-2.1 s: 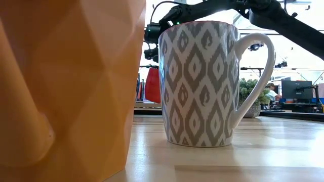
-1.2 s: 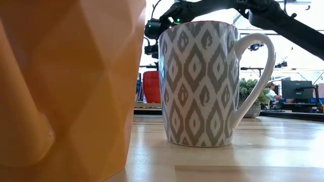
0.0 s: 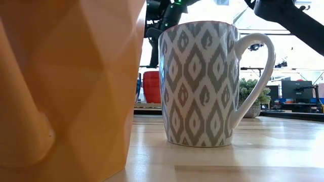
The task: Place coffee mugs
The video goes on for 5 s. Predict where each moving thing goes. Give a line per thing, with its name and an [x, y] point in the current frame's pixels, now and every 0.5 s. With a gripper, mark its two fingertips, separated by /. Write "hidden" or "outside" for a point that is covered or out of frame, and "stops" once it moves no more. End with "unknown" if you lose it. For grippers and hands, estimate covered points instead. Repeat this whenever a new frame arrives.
robot's right gripper: [152, 65]/[153, 66] [148, 63]/[150, 64] [151, 67]/[153, 68] [149, 73]/[151, 74] [151, 82]/[153, 82] [152, 82]/[153, 82] [153, 81]/[153, 81] [156, 80]/[156, 80] [155, 84]/[155, 84] stops

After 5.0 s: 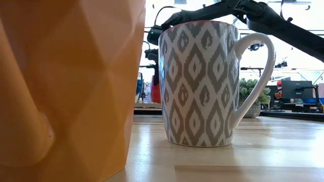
robot's left gripper: [109, 20]/[106, 15] [109, 20]/[106, 15] [108, 21]/[105, 16] [108, 21]/[105, 15] [104, 13]/[101, 7] [105, 13]/[101, 7] [105, 11]/[102, 4] outside [113, 1]/outside [113, 0]/outside [111, 2]/outside
robot's right gripper: [155, 84]/[156, 84] [154, 83]/[155, 84] [153, 72]/[155, 73] [149, 32]/[150, 34] [173, 5]/[174, 7] [192, 26]/[193, 27] [220, 3]/[219, 7] [225, 40]/[224, 43] outside/[218, 7] [208, 17]/[206, 30] [184, 44]/[185, 53]

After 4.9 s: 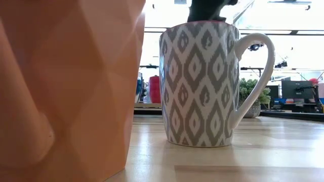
grey and white diamond-patterned mug: [205, 83] [205, 83] [205, 83] [204, 83] [204, 81] [189, 67] [165, 53] [159, 66] [160, 79] [159, 85] [158, 85]
robot's right gripper: [188, 40]/[188, 50] [189, 55]/[190, 61] [185, 58]/[186, 65] [190, 85]/[191, 89] [186, 87]/[187, 90] [179, 84]/[179, 84] [161, 50]/[161, 50] [161, 65]/[161, 65] [162, 76]/[162, 76] [160, 83]/[160, 83] [160, 83]/[160, 83]

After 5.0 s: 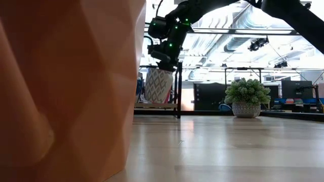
robot's left gripper: [108, 4]/outside [108, 4]/outside [108, 4]/outside [108, 5]/outside [108, 5]/outside [107, 6]/outside [103, 0]/outside outside outside outside outside
robot's right gripper: [160, 83]/[160, 83] [162, 84]/[162, 84] [162, 85]/[163, 85] [159, 84]/[161, 84] [161, 68]/[162, 69] [170, 32]/[171, 34] [192, 22]/[193, 25] [206, 10]/[206, 15] outside outside [222, 3]/[222, 9]

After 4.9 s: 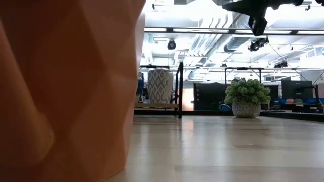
robot's left gripper: outside outside outside outside outside outside outside outside outside [81, 22]/[81, 22] [107, 30]/[107, 29]
robot's right gripper: outside/[222, 6] [225, 13]/[224, 18] [232, 25]/[231, 30] [235, 26]/[234, 31] [235, 28]/[234, 33] [237, 29]/[236, 34] [237, 29]/[236, 34] [238, 31]/[237, 36] [240, 37]/[239, 42] [240, 41]/[239, 45] [239, 41]/[238, 45]

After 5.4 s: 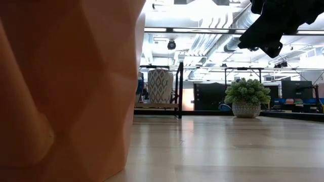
white mug with pink pattern: hidden hidden hidden hidden [134, 81] [137, 83] [138, 86] [139, 89] stops
robot's left gripper: [111, 39]/[111, 39] [106, 47]/[106, 47] [112, 62]/[112, 62] [124, 74]/[124, 74] [129, 78]/[129, 78] [131, 79]/[131, 79] [130, 80]/[130, 80] [132, 85]/[132, 85] [131, 85]/[131, 85] [133, 85]/[134, 85] [133, 85]/[135, 85]

